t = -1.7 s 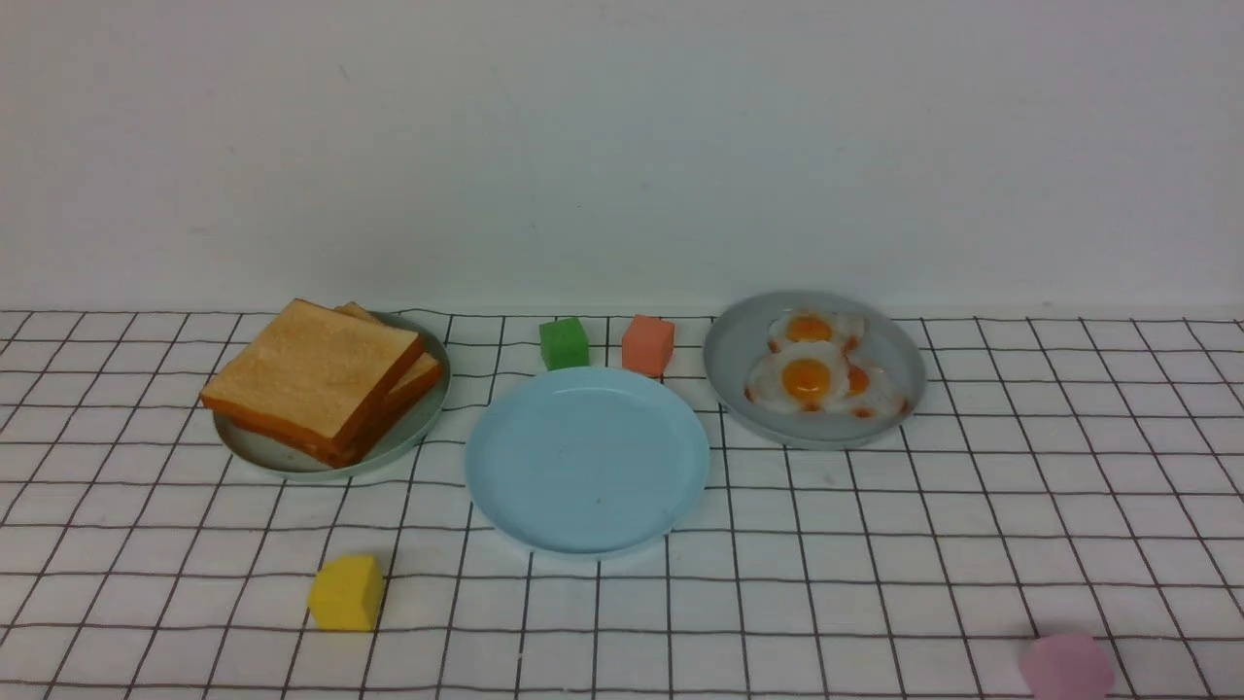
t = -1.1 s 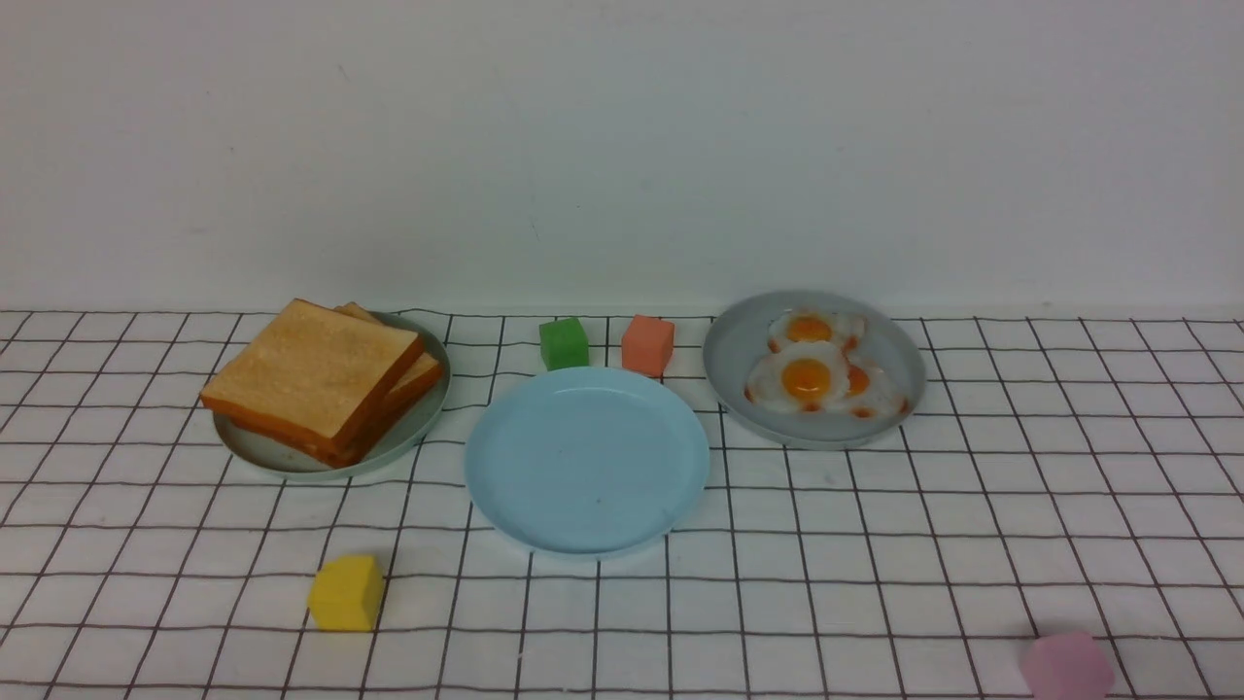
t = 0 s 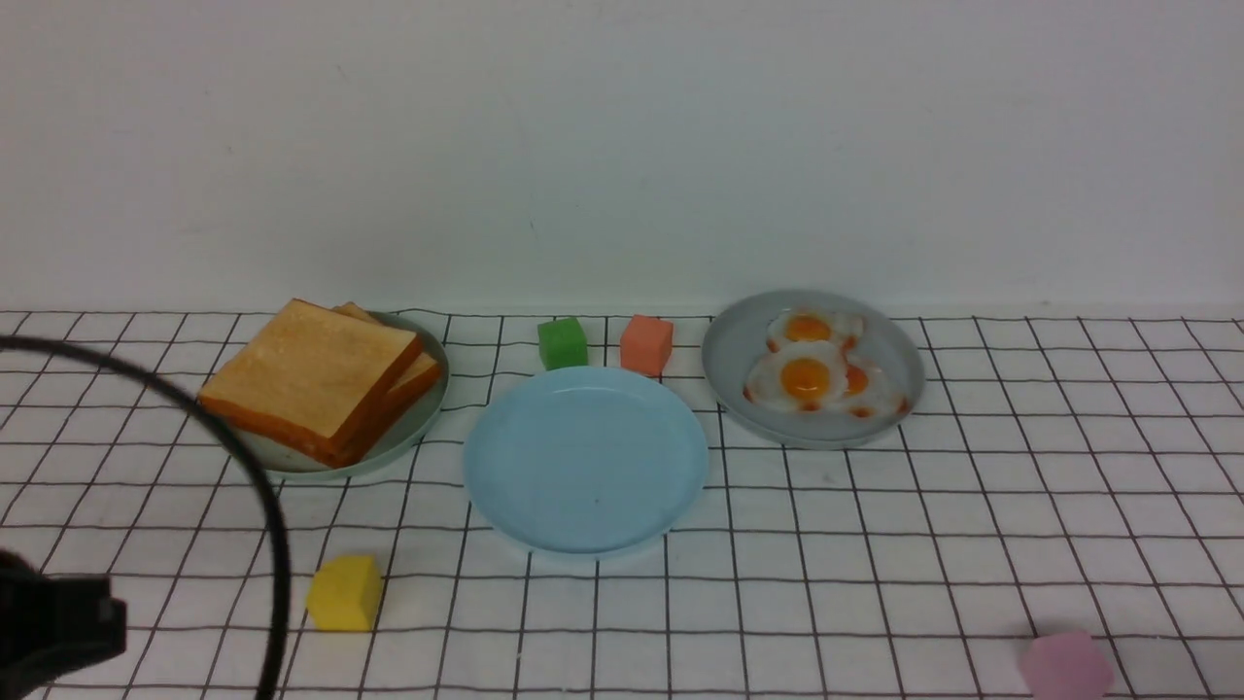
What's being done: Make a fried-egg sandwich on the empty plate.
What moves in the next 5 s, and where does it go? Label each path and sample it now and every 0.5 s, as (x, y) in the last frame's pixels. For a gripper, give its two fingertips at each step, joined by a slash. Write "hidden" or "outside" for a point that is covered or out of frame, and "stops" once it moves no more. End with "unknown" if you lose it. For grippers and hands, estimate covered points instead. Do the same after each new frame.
toast slice: (311, 373) (311, 373) (311, 374) (312, 375) (313, 377) (430, 398) (546, 418) (573, 433) (578, 448) (582, 462) (583, 465)
robot's left gripper: (102, 629)/(102, 629) (321, 473)/(321, 473) (382, 365)/(387, 366) (365, 344)/(416, 358) (370, 352)/(397, 359) (397, 271)/(406, 273) (637, 369)/(645, 373) (641, 410)/(663, 422) (628, 290)/(669, 307) (292, 378)/(292, 378) (93, 558)/(93, 558)
robot's right gripper: outside outside outside outside outside outside outside outside (1234, 555)/outside (946, 404)/(964, 401) (842, 339)/(883, 342)

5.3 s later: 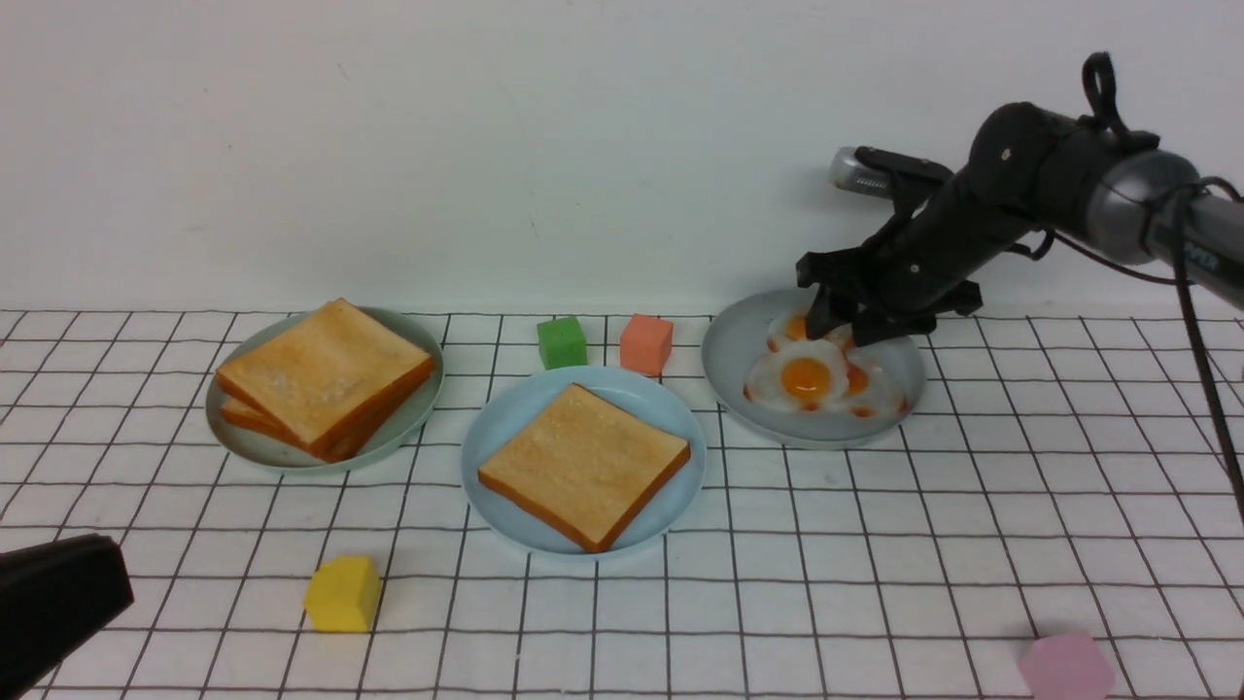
fried egg: (799, 377) (795, 376) (791, 376) (779, 372) (727, 331) (672, 340) (630, 397) (587, 455) stops
robot's left gripper: (113, 566)/(113, 566) (119, 571)/(119, 571) (119, 571)/(119, 571) (118, 571)/(119, 571) (118, 571)/(119, 571) (115, 568)/(116, 568) (113, 566)/(115, 568) (138, 593)/(141, 595) (389, 507)/(389, 507) (344, 387)/(344, 387) (322, 350)/(368, 369)
robot's right gripper: (810, 330)/(854, 336) (804, 341)/(847, 347) (805, 344)/(842, 349) (802, 344)/(814, 346) (788, 298)/(797, 300) (609, 352)/(617, 355) (604, 389)/(614, 393) (689, 367)/(731, 372) (879, 348)/(882, 346) (1044, 518)/(1051, 514) (1050, 512)/(1059, 507)

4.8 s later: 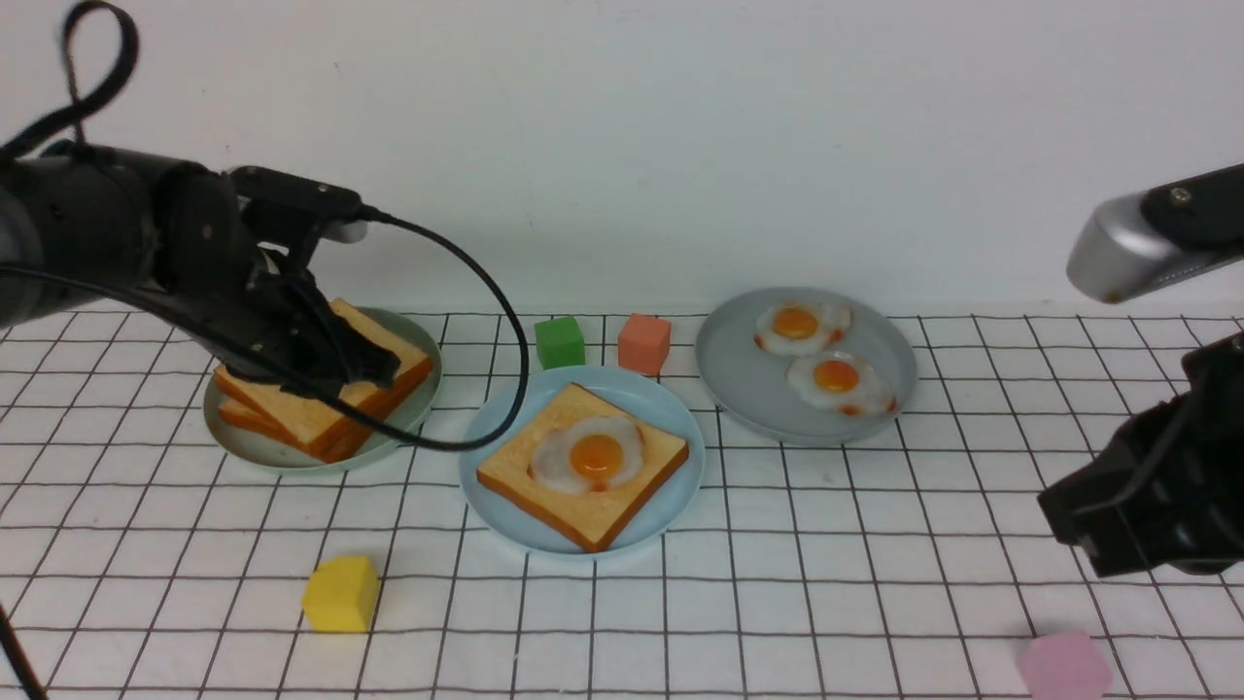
toast slice: (325, 373) (325, 373) (319, 365) (290, 321) (441, 367) (563, 414) (575, 427) stops
robot's left gripper: (319, 376)/(339, 382) (336, 382)/(392, 407) (348, 395)/(377, 409) (329, 319)/(333, 321) (516, 360)/(520, 363) (604, 424)/(608, 427) (623, 449)/(627, 452) (618, 443)/(648, 466) (611, 343)/(644, 360) (263, 270)/(263, 270) (194, 581)/(194, 581)
robot's right gripper: (1052, 514)/(1060, 510) (1043, 498)/(1054, 492) (1045, 500)/(1060, 492) (1049, 500)/(1067, 491) (1210, 503)/(1230, 491) outside outside outside outside outside outside

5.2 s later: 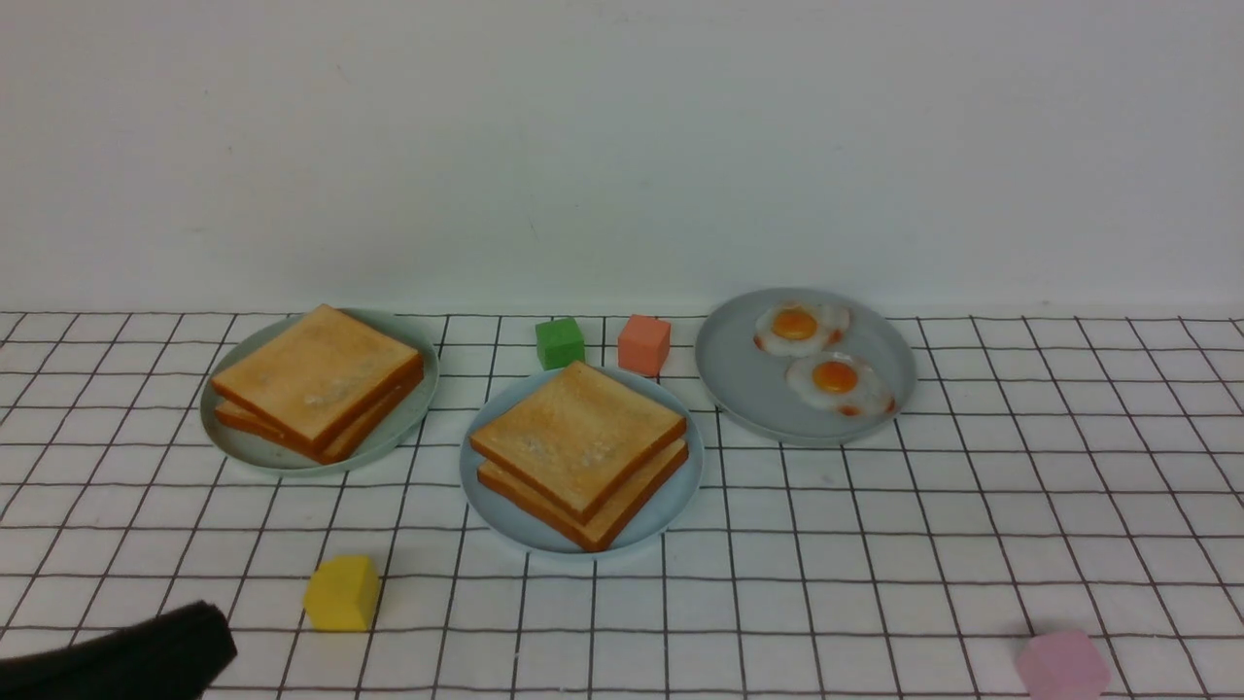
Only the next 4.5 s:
robot's left gripper: (218, 628)/(218, 628) (233, 677)/(233, 677) (233, 677)/(233, 677) (233, 681)/(234, 683) (234, 689)/(237, 691) (234, 688)/(237, 690) (2, 661)/(2, 661) outside stops

